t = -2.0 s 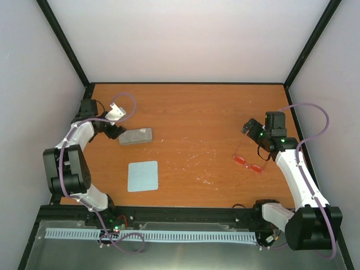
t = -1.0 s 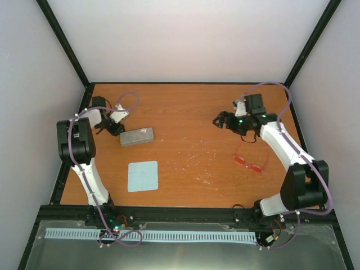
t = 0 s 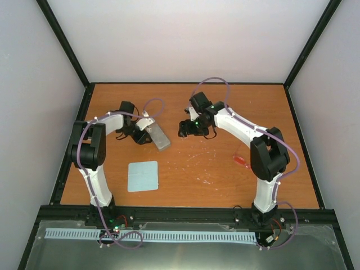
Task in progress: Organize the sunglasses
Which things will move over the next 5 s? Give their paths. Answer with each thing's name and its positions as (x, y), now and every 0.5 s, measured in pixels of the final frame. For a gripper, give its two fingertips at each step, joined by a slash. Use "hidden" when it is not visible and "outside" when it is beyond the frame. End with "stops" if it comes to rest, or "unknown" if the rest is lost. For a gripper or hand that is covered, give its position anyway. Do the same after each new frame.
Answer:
grey glasses case with green lining: (157, 136) (160, 133) (163, 130) (169, 130) (172, 130) (172, 130) (172, 130) (172, 130) (172, 130) (175, 129) (192, 117)
robot's left gripper: (146, 137)/(151, 141) (147, 128)/(152, 134) (149, 125)/(155, 131) (157, 122)/(163, 129) (156, 113)/(166, 122) (164, 122)/(173, 131) (161, 125)/(171, 135) (162, 126)/(172, 136) (161, 130)/(171, 141) (164, 132)/(171, 139) (192, 119)/(194, 122)
robot's right gripper: (179, 135)/(193, 134) (181, 126)/(186, 125) (175, 132)/(176, 132) (171, 139)/(171, 139) (186, 131)/(194, 130) (206, 121)/(216, 122) (205, 121)/(215, 122) (205, 124)/(214, 125) (204, 126)/(214, 127) (204, 128)/(215, 129) (227, 119)/(235, 119)

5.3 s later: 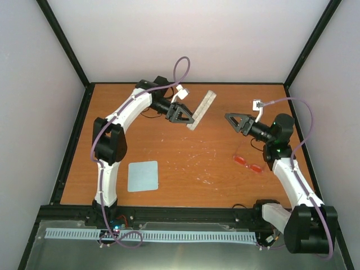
grey glasses case with green lining: (201, 110) (202, 109) (202, 110) (202, 113) (202, 116) (201, 117) (200, 116) (201, 110) (200, 108) (193, 112) (183, 128)
robot's left gripper: (195, 120)/(193, 122) (197, 120)/(194, 121) (199, 121)/(195, 123) (198, 121)/(197, 126) (196, 119)/(196, 126) (189, 117)/(191, 124) (188, 115)/(189, 122) (191, 122)/(191, 124) (191, 118)/(192, 119) (175, 117)/(175, 119) (170, 119)/(170, 121)
robot's right gripper: (226, 115)/(230, 115) (207, 111)/(210, 110) (204, 107)/(206, 106) (203, 110)/(206, 109) (204, 112)/(207, 111) (205, 116)/(208, 116) (204, 113)/(208, 112) (204, 111)/(208, 109) (204, 109)/(212, 108) (242, 117)/(262, 119) (240, 119)/(259, 122)

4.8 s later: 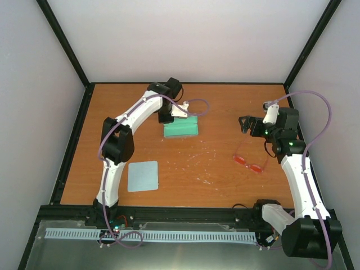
light blue cleaning cloth: (143, 176) (143, 176) (143, 176) (143, 176) (143, 176) (143, 176) (143, 176) (149, 178) (163, 176) (172, 175) (182, 173)
robot's left gripper: (167, 119)/(167, 121) (173, 120)/(173, 122) (173, 122)/(173, 124) (173, 114)/(174, 129) (149, 91)/(149, 91) (110, 117)/(110, 117) (108, 117)/(108, 117) (114, 121)/(114, 121) (136, 134)/(136, 134) (152, 146)/(155, 149) (159, 151)/(162, 154)
robot's right gripper: (240, 119)/(259, 121) (238, 122)/(257, 124) (237, 122)/(255, 124) (237, 122)/(254, 124) (195, 137)/(204, 133) (150, 170)/(150, 170) (152, 178)/(152, 178) (158, 180)/(158, 180) (173, 176)/(173, 176) (181, 175)/(181, 174) (193, 174)/(193, 174)

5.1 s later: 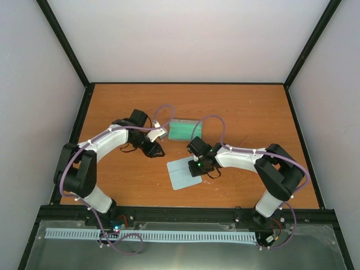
light blue cleaning cloth: (184, 173) (190, 172) (191, 172) (191, 172) (191, 172) (191, 172) stops
robot's left gripper: (161, 152)/(164, 155) (165, 150)/(169, 153) (162, 148)/(166, 151) (162, 148)/(166, 151) (162, 148)/(166, 151) (162, 148)/(166, 151) (173, 159)/(176, 163) (176, 155)/(179, 159) (178, 157)/(181, 161) stops
robot's right gripper: (195, 172)/(195, 172) (202, 170)/(211, 168) (206, 157)/(212, 155) (199, 157)/(206, 155) (196, 159)/(202, 156) (197, 158)/(199, 158) (202, 158)/(202, 158) stops

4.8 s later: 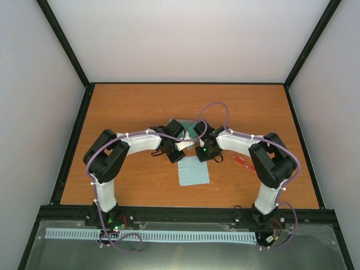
robot's left gripper: (181, 159)/(181, 159) (179, 157)/(179, 157) (177, 155)/(180, 159) (179, 157)/(181, 160) (182, 160)/(182, 160) (184, 155)/(184, 155) (184, 153)/(184, 153) (182, 157)/(182, 157) (184, 165)/(184, 165) (183, 167)/(183, 167) (183, 174)/(184, 177)
robot's right gripper: (203, 158)/(204, 157) (204, 156)/(204, 156) (204, 155)/(204, 155) (204, 156)/(205, 155) (205, 158)/(206, 158) (205, 154)/(205, 154) (205, 153)/(206, 153) (208, 159)/(208, 159) (209, 165)/(209, 165) (207, 172)/(207, 172) (207, 175)/(209, 174)

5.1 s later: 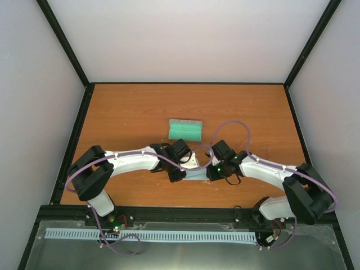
light blue cleaning cloth: (195, 173) (195, 174) (195, 174) (194, 174) (193, 174) (193, 174) (193, 174) (193, 173) (192, 167) (187, 153) (186, 144)
robot's left gripper: (183, 174)/(184, 177) (181, 170)/(182, 174) (180, 162)/(181, 165) (180, 162)/(181, 165) (178, 163)/(181, 168) (179, 167)/(181, 171) (180, 168)/(181, 170) (181, 171)/(181, 171) (180, 162)/(180, 162) (175, 146)/(175, 146) (177, 138)/(177, 138)
robot's right gripper: (207, 176)/(209, 175) (207, 174)/(215, 172) (204, 170)/(214, 168) (205, 170)/(212, 168) (206, 168)/(206, 168) (206, 168)/(206, 168) (206, 168)/(206, 168) (206, 168)/(206, 168) (204, 160)/(204, 160) (198, 148)/(199, 147) (196, 138)/(196, 137)

